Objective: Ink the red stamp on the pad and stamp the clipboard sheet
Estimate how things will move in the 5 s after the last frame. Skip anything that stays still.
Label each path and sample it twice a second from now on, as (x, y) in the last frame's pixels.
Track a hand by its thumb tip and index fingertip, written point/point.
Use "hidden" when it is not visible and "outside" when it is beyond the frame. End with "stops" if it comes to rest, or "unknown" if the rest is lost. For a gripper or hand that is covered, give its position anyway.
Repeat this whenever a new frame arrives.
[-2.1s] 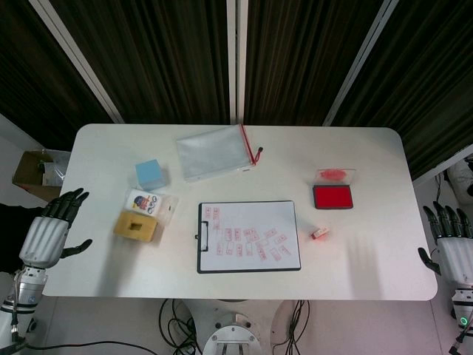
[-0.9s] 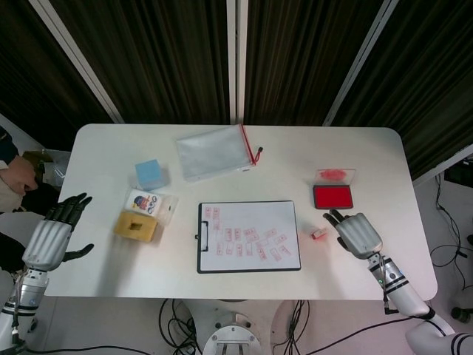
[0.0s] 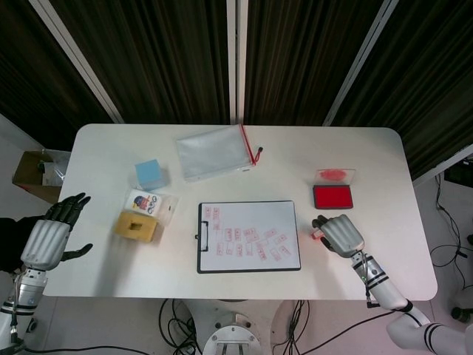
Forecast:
small red stamp: (320, 233) (320, 233) (320, 233) (325, 224) (336, 204) (342, 191) (337, 193) (337, 192) (334, 189) (305, 200) (262, 221)
left robot hand: (92, 246)/(90, 197) (91, 246)/(89, 197) (90, 246)/(88, 197) (89, 246)/(87, 198) (89, 246)/(87, 198) (90, 245)/(88, 197) (92, 245)/(90, 197) (91, 245)/(90, 197) (90, 245)/(87, 197) (85, 245)/(82, 197) (80, 246)/(75, 197)
right robot hand: (321, 237)/(313, 226) (320, 236)/(314, 228) (321, 236)/(316, 229) (326, 227)/(323, 220) (336, 208)/(334, 200) (341, 195)/(339, 188) (336, 197)/(334, 189) (336, 196)/(334, 188) (332, 193)/(331, 186) (304, 204)/(302, 197) (262, 224)/(257, 217)
human hand: outside outside outside (19, 196)/(29, 192) (7, 217)/(18, 216) outside (13, 197)/(20, 197) (41, 181)/(48, 178) (20, 205)/(30, 201) (5, 216)/(16, 215) (3, 215)/(10, 216)

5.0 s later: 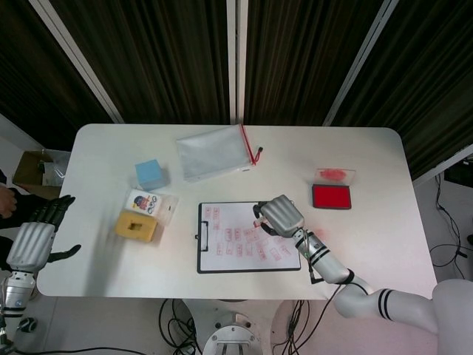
small red stamp: (262, 221) (265, 224) (267, 226) (266, 226) (266, 226) (268, 224) (273, 211) (316, 222) (324, 234) (322, 235) (322, 238)
right robot hand: (262, 224)/(257, 217) (265, 226)/(260, 220) (266, 229)/(261, 222) (265, 229)/(261, 222) (265, 229)/(261, 222) (268, 226)/(263, 219) (275, 214)/(271, 207) (316, 226)/(313, 218) (324, 237)/(321, 230) (322, 238)/(318, 231) (323, 242)/(316, 231)
human hand: (3, 215)/(10, 216) (30, 207)/(38, 204) (17, 214)/(28, 211) (3, 218)/(10, 218) (12, 214)/(22, 211) (26, 206)/(34, 204) (3, 216)/(10, 217) outside (18, 212)/(28, 208) (29, 203)/(38, 200) outside

